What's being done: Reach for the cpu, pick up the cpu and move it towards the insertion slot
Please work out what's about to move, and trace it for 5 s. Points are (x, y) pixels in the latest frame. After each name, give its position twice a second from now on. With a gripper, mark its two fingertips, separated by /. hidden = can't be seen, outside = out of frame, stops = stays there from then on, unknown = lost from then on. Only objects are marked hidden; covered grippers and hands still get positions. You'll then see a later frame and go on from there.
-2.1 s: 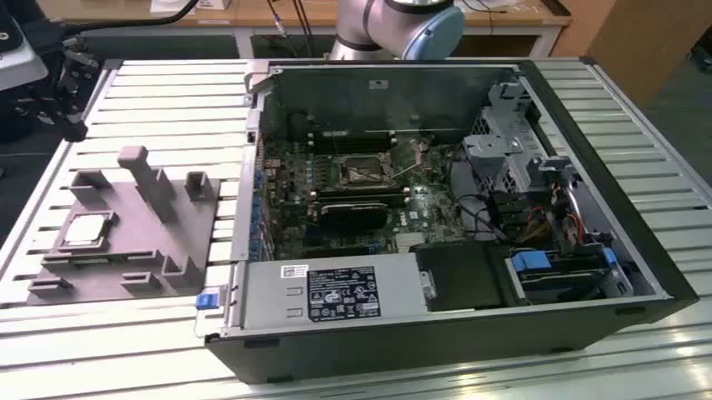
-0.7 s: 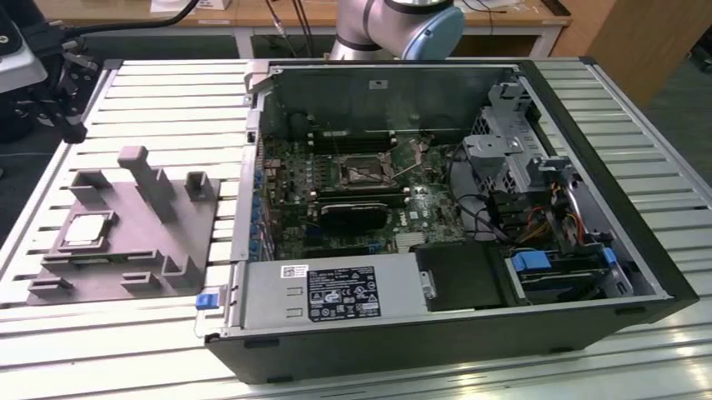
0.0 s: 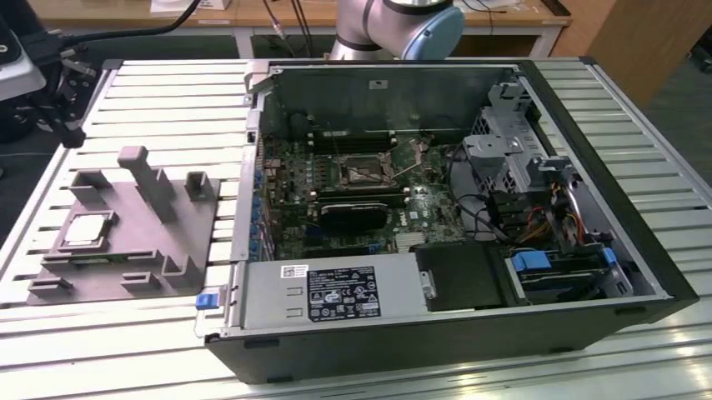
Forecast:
gripper: (87, 143)/(87, 143) (85, 145)/(84, 145) (82, 147)/(82, 147) (80, 149)/(79, 149) (77, 151)/(77, 151) (76, 153)/(76, 153) (76, 158)/(76, 158) (76, 164)/(76, 165) (77, 170)/(76, 170) (77, 174)/(76, 174) (77, 178)/(77, 178)

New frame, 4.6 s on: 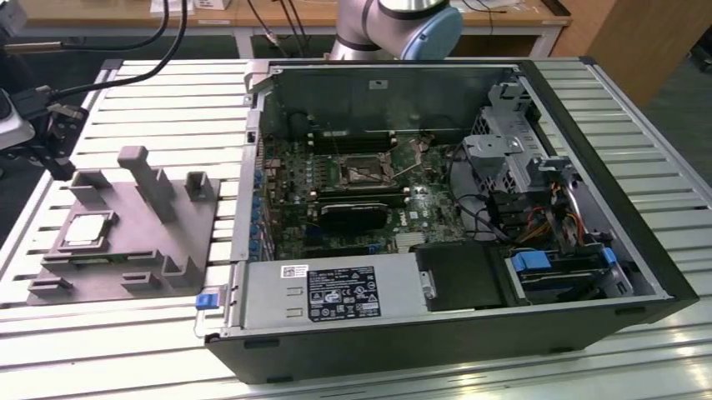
gripper: (77, 175)/(76, 175) (77, 178)/(77, 178) (77, 182)/(77, 182) (78, 185)/(77, 185) (78, 188)/(78, 188) (79, 192)/(78, 192) (79, 195)/(79, 195) (80, 199)/(79, 199) (81, 202)/(80, 202) (82, 206)/(81, 206) (83, 211)/(83, 211)

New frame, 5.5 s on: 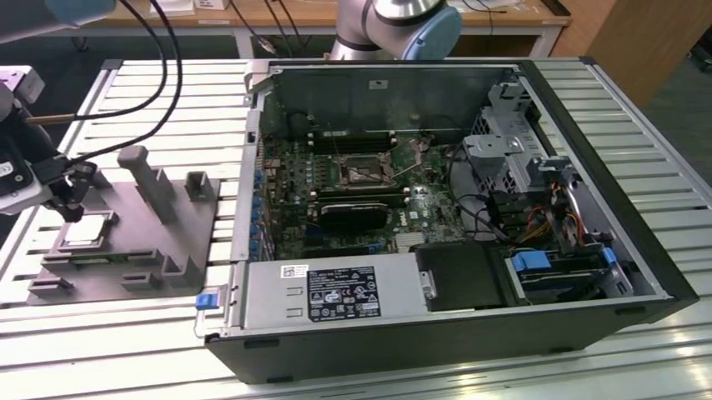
gripper: (85, 216)/(85, 216) (88, 221)/(88, 221) (90, 224)/(90, 224) (90, 226)/(90, 226) (90, 227)/(90, 227) (90, 227)/(89, 227) (97, 227)/(82, 228) (103, 226)/(75, 228) stops

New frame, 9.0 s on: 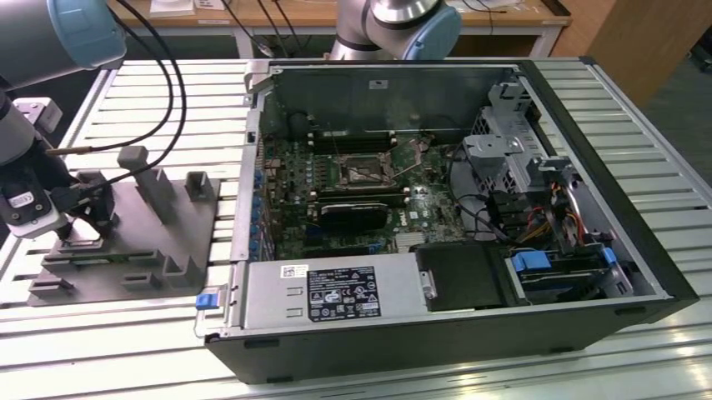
silver square CPU: (86, 229) (82, 225) (79, 222) (75, 219) (72, 215) (65, 209) (57, 201) (50, 194) (42, 186) (33, 177) (24, 168)
gripper: (113, 231)/(78, 233) (112, 232)/(79, 234) (110, 229)/(77, 231) (105, 223)/(71, 226) (100, 218)/(66, 220) (94, 211)/(59, 213) (88, 204)/(51, 206) (81, 196)/(43, 198) (74, 187)/(35, 189) (66, 179)/(26, 181) (58, 170)/(17, 171)

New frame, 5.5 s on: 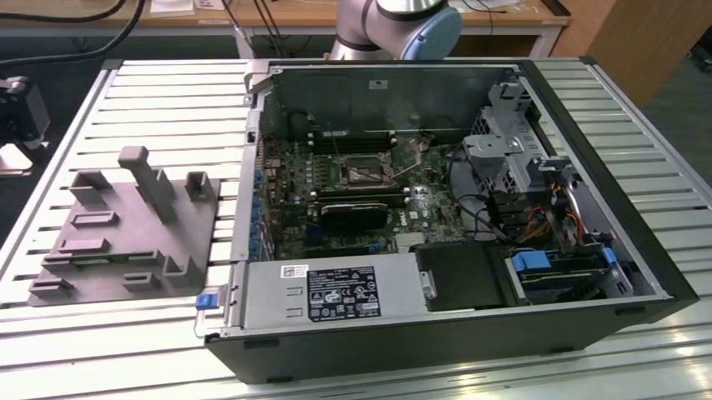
silver square CPU: (13, 159) (6, 147) (1, 140) hidden hidden hidden hidden hidden hidden hidden hidden
gripper: (50, 160)/(7, 162) (41, 150)/outside (32, 140)/outside (23, 130)/outside (14, 119)/outside (3, 108)/outside outside outside outside outside (10, 89)/outside

